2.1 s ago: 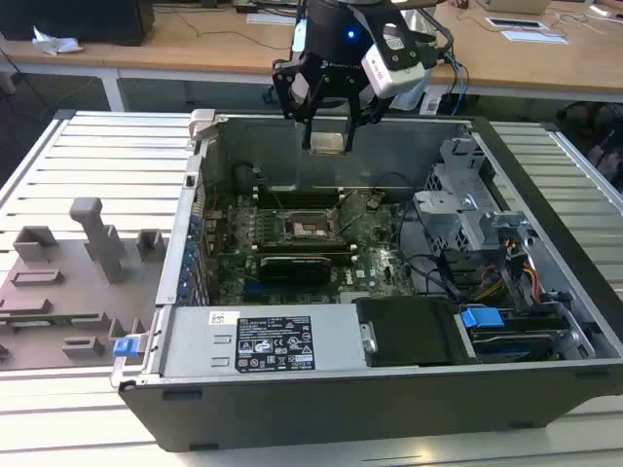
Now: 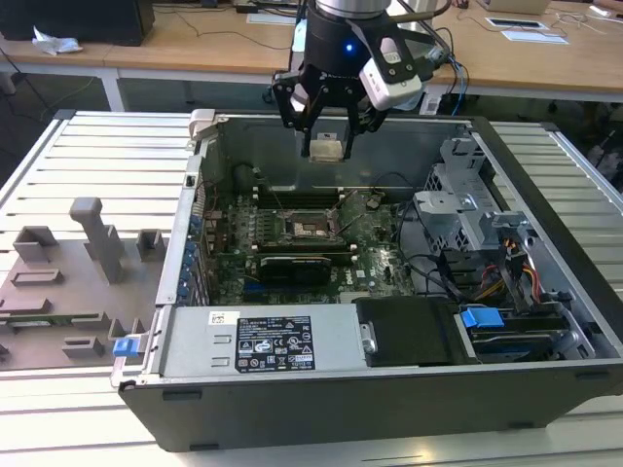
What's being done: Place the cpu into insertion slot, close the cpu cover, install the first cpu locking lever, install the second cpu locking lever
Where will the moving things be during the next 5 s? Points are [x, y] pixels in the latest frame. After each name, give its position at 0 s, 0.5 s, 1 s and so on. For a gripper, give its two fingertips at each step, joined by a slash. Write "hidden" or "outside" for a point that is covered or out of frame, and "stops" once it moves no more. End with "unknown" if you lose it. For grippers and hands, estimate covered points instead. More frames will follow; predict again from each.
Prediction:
silver square CPU: [326, 151] [326, 152] [326, 154] [325, 155] [325, 157] [325, 158] [325, 160] [324, 161] [324, 163] [324, 165] [324, 168]
gripper: [342, 158]/[308, 157] [342, 160]/[308, 159] [342, 161]/[308, 160] [342, 162]/[308, 161] [341, 164]/[308, 163] [341, 166]/[308, 164] [341, 167]/[308, 166] [341, 168]/[308, 167] [340, 169]/[307, 168] stops

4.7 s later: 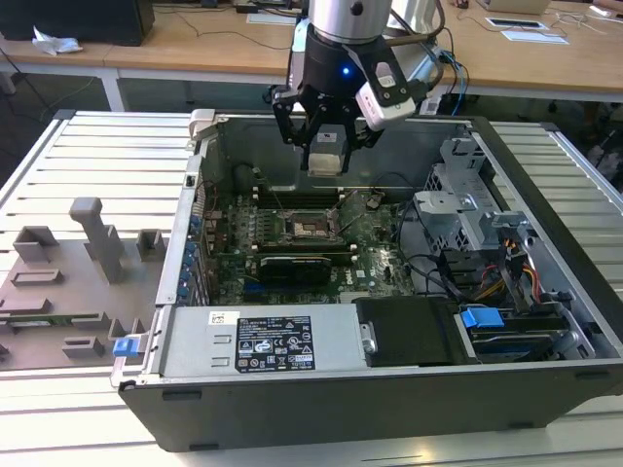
silver square CPU: [324, 165] [323, 170] [321, 173] [317, 175] [317, 178] [317, 179] [317, 181] [317, 184] [316, 186] stops
gripper: [340, 172]/[307, 171] [340, 176]/[307, 175] [339, 179]/[307, 178] [334, 181]/[302, 180] [333, 184]/[301, 183] [333, 186]/[301, 185] [333, 188]/[301, 187] [332, 190]/[301, 189] [332, 191]/[301, 190] stops

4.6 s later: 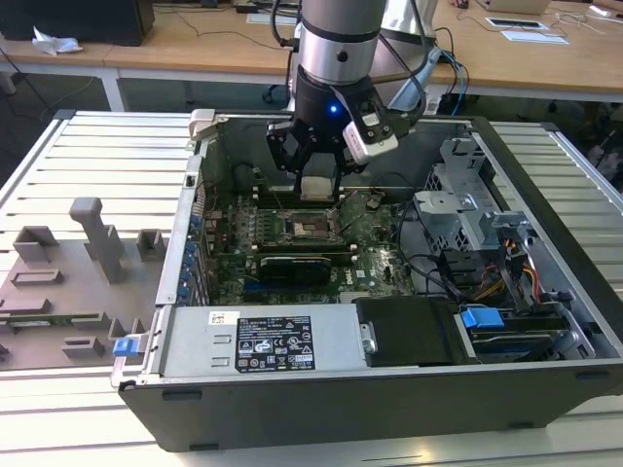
gripper: [332, 194]/[301, 193] [332, 195]/[301, 194] [331, 196]/[300, 195] [331, 198]/[300, 197] [331, 199]/[300, 199] [331, 201]/[300, 200] [331, 202]/[300, 202] stops

